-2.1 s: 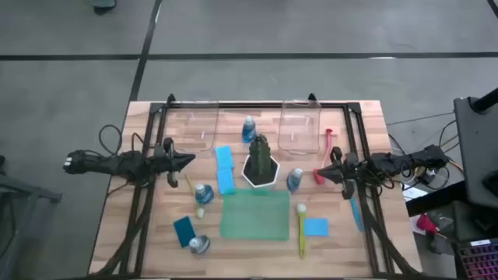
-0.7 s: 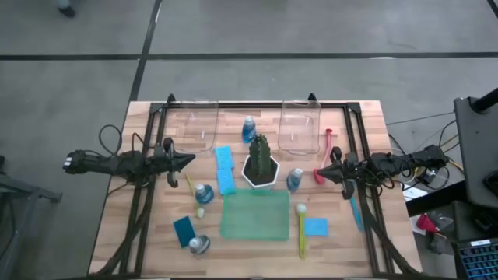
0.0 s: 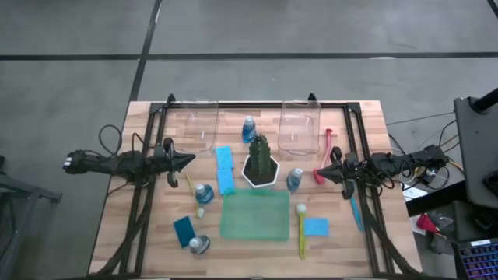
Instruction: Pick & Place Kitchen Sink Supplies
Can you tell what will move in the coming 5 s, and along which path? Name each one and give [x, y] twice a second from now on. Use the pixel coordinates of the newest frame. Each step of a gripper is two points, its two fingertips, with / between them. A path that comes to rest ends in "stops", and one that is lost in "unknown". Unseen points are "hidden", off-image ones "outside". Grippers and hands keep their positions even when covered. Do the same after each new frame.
blue dish soap bottle: [294, 180] [294, 180] [294, 180] [294, 180] [294, 180] [294, 180] [294, 180] [294, 179] [294, 175] [296, 156] [298, 136]
robot's right gripper: [316, 173]/[316, 173] [317, 171]/[317, 171] [325, 151]/[325, 151] [316, 161]/[314, 161] [298, 163]/[307, 160] [290, 169]/[304, 164] [291, 173]/[305, 168] [294, 174]/[306, 169] [297, 173]/[302, 170] [297, 161]/[302, 159] [298, 131]/[304, 130]

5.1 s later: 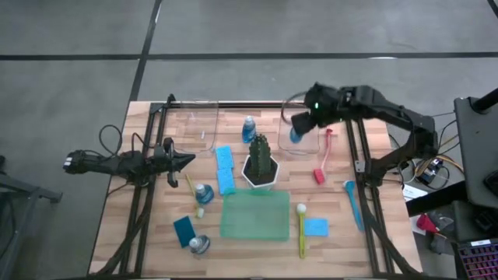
blue dish soap bottle: [298, 131] [311, 100] [308, 110] [307, 114] [307, 117] [307, 119] [308, 118] stops
robot's right gripper: [302, 120]/[308, 118] [313, 91]/[318, 91] [307, 99]/[312, 98] [305, 103]/[310, 101] [307, 107]/[312, 106] [309, 109]/[314, 108] [309, 109]/[314, 108] [312, 105]/[317, 105] [311, 107]/[316, 106] [310, 104]/[318, 102] [312, 101]/[319, 96]

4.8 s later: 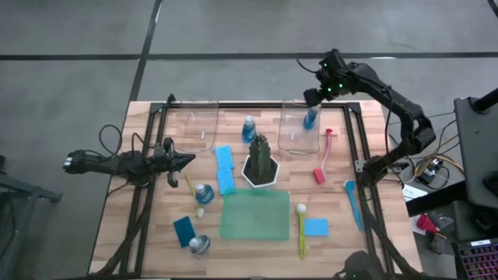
blue dish soap bottle: [249, 130] [249, 130] [249, 130] [249, 130] [249, 130] [249, 130] [249, 130] [249, 130] [250, 126] [258, 116] [268, 114]
robot's right gripper: [310, 101]/[318, 98] [300, 103]/[306, 97] [266, 102]/[273, 99] [244, 112]/[255, 108] [244, 121]/[255, 116] [243, 126]/[253, 121] [246, 124]/[252, 121] [247, 124]/[251, 121] [247, 120]/[251, 118] [253, 108]/[257, 105] [276, 101]/[281, 98]

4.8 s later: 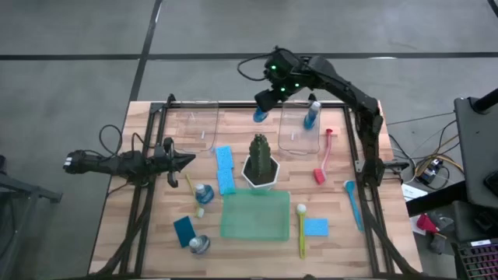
blue dish soap bottle: [263, 110] [276, 119] [289, 128] [297, 134] stops
robot's right gripper: [267, 102]/[271, 100] [284, 103]/[289, 100] [291, 106]/[293, 105] [294, 110]/[295, 109] [292, 114]/[294, 113] [290, 120]/[297, 116] [286, 124]/[293, 120] [285, 126]/[292, 123] [283, 128]/[292, 123] [285, 129]/[294, 124] [286, 132]/[294, 127]

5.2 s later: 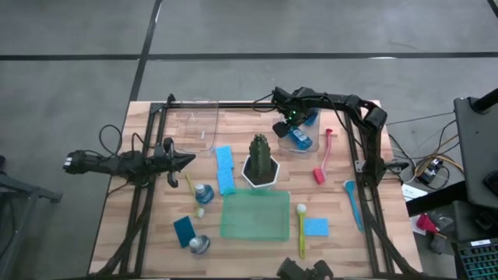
blue dish soap bottle: [298, 137] [297, 131] [297, 126] [294, 122] [290, 118] [289, 119] [290, 122] [292, 124] stops
robot's right gripper: [286, 132]/[294, 127] [288, 131]/[292, 128] [288, 120]/[291, 118] [284, 110]/[287, 108] [285, 112]/[288, 110] [285, 115]/[289, 112] [284, 120]/[287, 117] [289, 125]/[295, 121] [293, 126]/[298, 122] [293, 126]/[297, 122] [294, 150]/[297, 145]

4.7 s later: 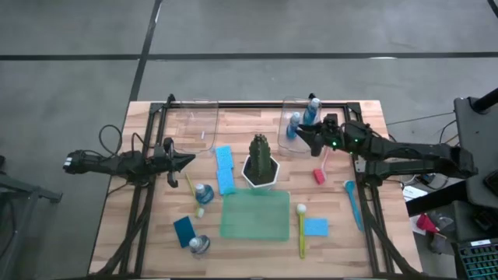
light blue sponge: [316, 227] [316, 227] [316, 227] [316, 227] [316, 227] hidden hidden hidden [324, 213] [306, 211] [272, 213]
robot's right gripper: [294, 132]/[297, 127] [293, 165]/[297, 159] [283, 199]/[284, 189] [311, 217]/[313, 211] [319, 233]/[323, 222] [316, 235]/[317, 223] [316, 233]/[317, 225] [325, 228]/[325, 228] [335, 219]/[335, 219] [311, 216]/[311, 216] [276, 219]/[276, 219]

